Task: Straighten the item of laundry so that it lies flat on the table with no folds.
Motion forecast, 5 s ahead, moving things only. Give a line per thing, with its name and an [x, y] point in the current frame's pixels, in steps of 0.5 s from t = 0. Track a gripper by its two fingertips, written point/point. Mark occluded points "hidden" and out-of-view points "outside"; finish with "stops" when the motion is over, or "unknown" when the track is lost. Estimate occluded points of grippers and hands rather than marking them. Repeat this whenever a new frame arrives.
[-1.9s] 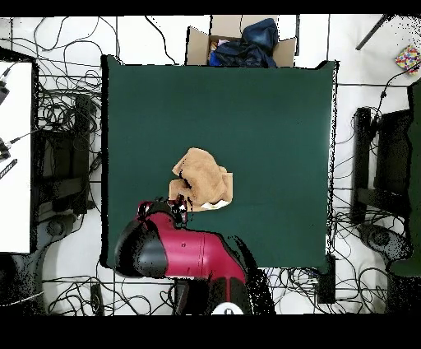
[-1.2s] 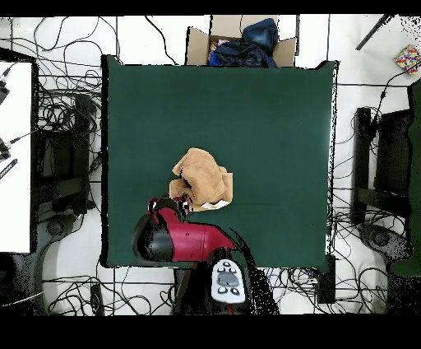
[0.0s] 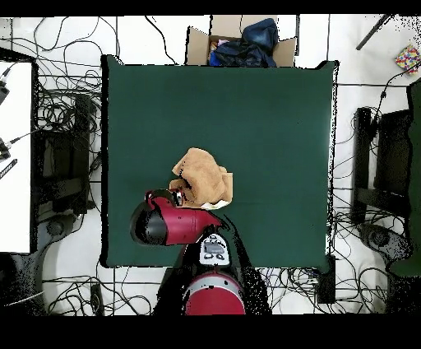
gripper: [164, 188]/[176, 186] [166, 182]/[178, 180] [169, 180]/[180, 179] [171, 179]/[183, 178] [168, 182]/[180, 180] [167, 184]/[178, 183] [167, 184]/[178, 183] [168, 183]/[178, 182] [174, 182]/[174, 182] [174, 181]/[174, 181] [170, 183]/[170, 183]

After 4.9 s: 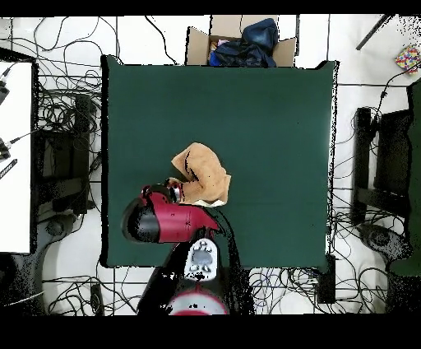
tan towel: [200, 178] [178, 185] [164, 201] [148, 219] [120, 237] [102, 243] [109, 233] [117, 232] [112, 252] [94, 280] [80, 280]
gripper: [171, 182]/[171, 182] [161, 198]/[161, 198] [141, 216]/[141, 216] [112, 239]/[112, 239] [82, 254]/[82, 254] [52, 265]/[52, 265] [68, 252]/[68, 252] [91, 243]/[91, 243] [78, 277]/[78, 277] [53, 320]/[53, 320] [37, 315]/[37, 315]

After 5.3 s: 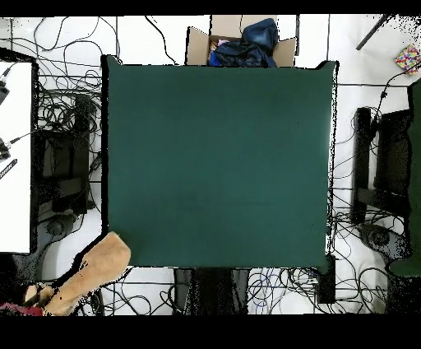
tan towel: [86, 277] [86, 240] [91, 242] [108, 230] [130, 220] [151, 213] [163, 206] [169, 197] [179, 186] [191, 170] [200, 158]
gripper: [45, 296]/[45, 296] [53, 263]/[53, 263] [62, 258]/[62, 258] [93, 228]/[93, 228] [148, 200]/[148, 200] [174, 187]/[174, 187] [181, 178]/[181, 178] [187, 166]/[187, 166] [199, 152]/[199, 152] [206, 137]/[206, 137] [203, 124]/[213, 121]

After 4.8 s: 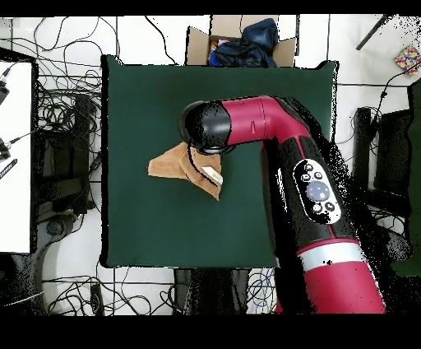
tan towel: [197, 161] [206, 154] stops
gripper: [207, 126]/[209, 125] [203, 122]/[216, 118] [204, 120]/[217, 117] [192, 132]/[206, 127] [182, 134]/[195, 129] [180, 135]/[193, 130] [171, 133]/[183, 127] [172, 133]/[183, 128] [183, 138]/[195, 133] [189, 144]/[201, 141] [188, 146]/[199, 142]

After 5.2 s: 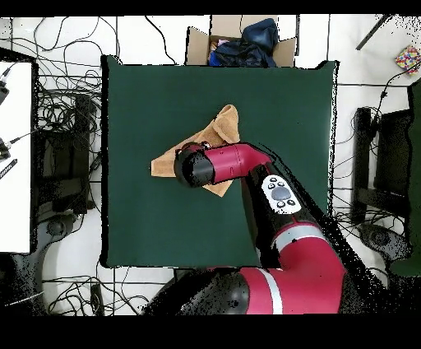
gripper: [187, 148]/[198, 144] [187, 152]/[198, 148] [186, 157]/[196, 153] [184, 159]/[195, 155] [186, 159]/[196, 155] [192, 157]/[192, 157] [191, 158]/[191, 158] [192, 163]/[192, 163] [196, 169]/[196, 169] [190, 170]/[203, 166] [189, 175]/[201, 172]

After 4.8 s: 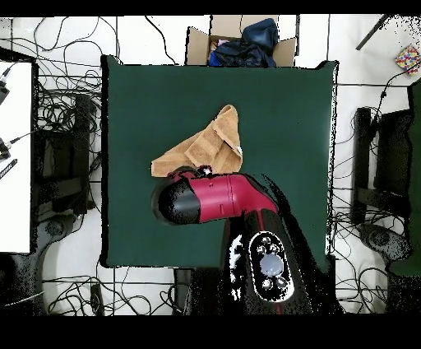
gripper: [190, 172]/[203, 168] [186, 176]/[198, 173] [178, 174]/[189, 171] [167, 172]/[178, 168] [163, 164]/[174, 160] [171, 153]/[183, 150] [172, 150]/[184, 147] [173, 150]/[185, 147] [184, 154]/[195, 152] [186, 162]/[197, 160] [182, 162]/[193, 160]

